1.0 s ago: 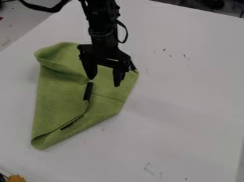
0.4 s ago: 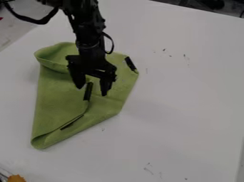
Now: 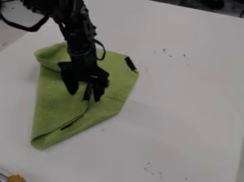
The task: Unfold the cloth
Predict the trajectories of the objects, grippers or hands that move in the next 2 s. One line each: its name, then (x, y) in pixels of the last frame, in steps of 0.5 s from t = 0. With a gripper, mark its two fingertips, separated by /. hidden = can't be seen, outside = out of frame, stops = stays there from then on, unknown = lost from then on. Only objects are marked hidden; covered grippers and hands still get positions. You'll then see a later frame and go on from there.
green cloth: (79, 89) (79, 89) (79, 89) (73, 90) (60, 93)
black robot gripper: (72, 95)/(97, 101) (81, 97)/(89, 100) (77, 91)/(80, 92) (35, 90)/(39, 90) outside

